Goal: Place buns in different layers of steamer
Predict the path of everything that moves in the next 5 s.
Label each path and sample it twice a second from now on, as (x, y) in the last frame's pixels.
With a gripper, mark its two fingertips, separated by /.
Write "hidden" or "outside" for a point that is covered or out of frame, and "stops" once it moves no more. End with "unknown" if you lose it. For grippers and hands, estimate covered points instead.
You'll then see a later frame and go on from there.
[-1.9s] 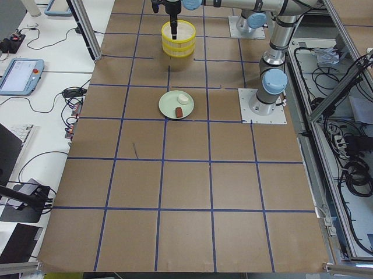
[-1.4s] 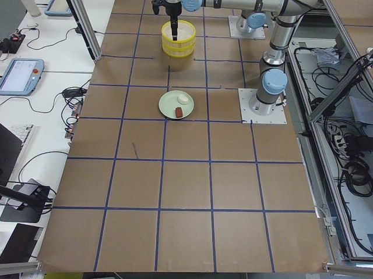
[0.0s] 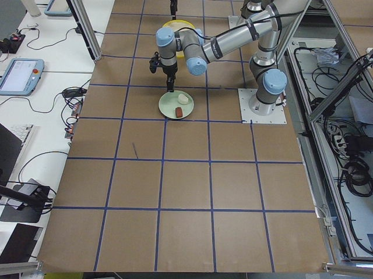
white bun: (183, 99) (183, 99) (183, 99) (183, 99) (184, 99) (183, 92) (178, 76) (174, 61) hidden hidden hidden
yellow steamer layer with white liner: (178, 34) (178, 34) (176, 34) (176, 27) (176, 18) (177, 13) (178, 10) (178, 7) (179, 7) (179, 7) (178, 15)
robot's left gripper: (172, 92)/(174, 80) (172, 93)/(174, 82) (173, 95)/(175, 85) (177, 100)/(178, 90) (180, 102)/(181, 93) (181, 100)/(181, 97) (176, 92)/(176, 91) (170, 58)/(170, 57) (168, 39)/(167, 37) (169, 44)/(165, 34) (166, 62)/(162, 52)
robot's right gripper: (175, 21)/(176, 13) (176, 28)/(177, 22) (177, 25)/(177, 24) (179, 17)/(179, 16) (179, 6)/(179, 5) (179, 4)/(179, 4) (179, 1)/(180, 1) outside outside outside (180, 4)/(180, 4)

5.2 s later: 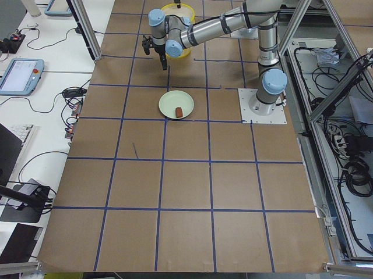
brown bun: (179, 112) (179, 112) (179, 112) (179, 112) (179, 112) (179, 112) (179, 113) (179, 113) (179, 114) (179, 112) (174, 94)
yellow steamer layer with white liner: (178, 18) (177, 26) (176, 31) (175, 32) stops
robot's left gripper: (165, 70)/(163, 60) (167, 90)/(168, 79) (171, 96)/(172, 85) (172, 97)/(173, 86) (172, 97)/(173, 86) (172, 97)/(173, 86) (173, 98)/(174, 87) (180, 108)/(181, 97) (181, 115)/(183, 105) (181, 111)/(181, 110) (176, 96)/(176, 95)
robot's right gripper: (180, 9)/(180, 8) (180, 20)/(180, 19) (179, 22)/(179, 21) (178, 23)/(178, 22) (178, 23)/(178, 22) (178, 24)/(178, 23) (177, 25)/(178, 22) (176, 16)/(178, 9) (176, 7)/outside (175, 4)/outside (176, 1)/outside

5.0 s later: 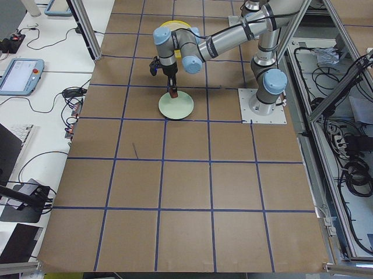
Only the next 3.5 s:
brown bun: (173, 92) (175, 50) (178, 39) (180, 33) (182, 30) stops
robot's left gripper: (176, 92)/(176, 91) (177, 46)/(177, 46) (181, 26)/(181, 25) (179, 28)/(176, 20) (178, 33)/(176, 23) (176, 44)/(177, 33) (175, 49)/(176, 38) (175, 48)/(176, 37)
robot's right gripper: (176, 1)/outside outside outside stops

